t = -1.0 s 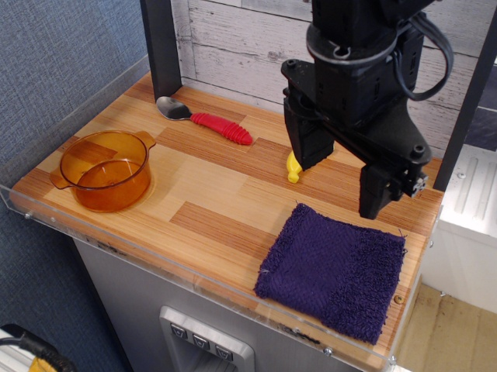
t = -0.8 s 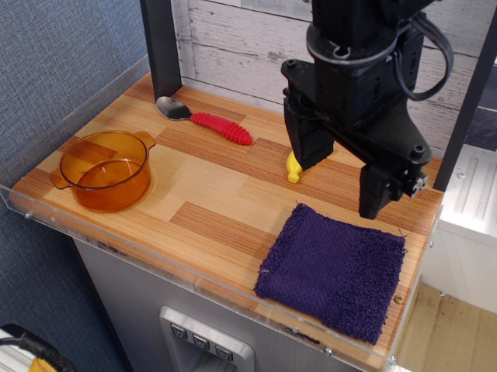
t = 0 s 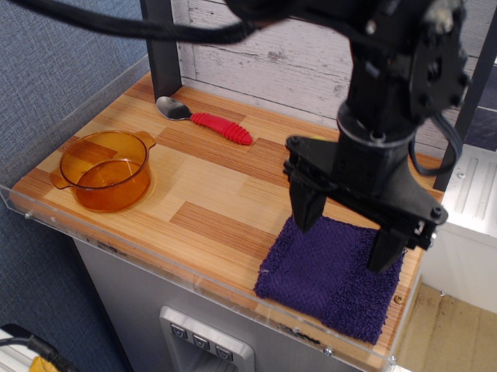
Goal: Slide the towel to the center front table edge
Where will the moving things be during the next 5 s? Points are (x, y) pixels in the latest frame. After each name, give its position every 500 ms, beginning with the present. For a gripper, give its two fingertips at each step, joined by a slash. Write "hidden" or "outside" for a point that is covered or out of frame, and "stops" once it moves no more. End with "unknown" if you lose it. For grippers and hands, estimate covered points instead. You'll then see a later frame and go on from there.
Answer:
purple towel: (333, 270) (333, 270) (333, 270) (316, 262) (284, 250) (236, 232) (191, 217) (186, 215) stops
black robot gripper: (305, 229)/(377, 270) (299, 248)/(365, 286) (290, 266)/(353, 300) (272, 260)/(329, 291) (241, 248)/(293, 277) (195, 231)/(241, 259) (151, 216)/(194, 242) (150, 209)/(192, 235) (162, 183)/(207, 212) (188, 152)/(235, 179) (186, 123)/(232, 146)

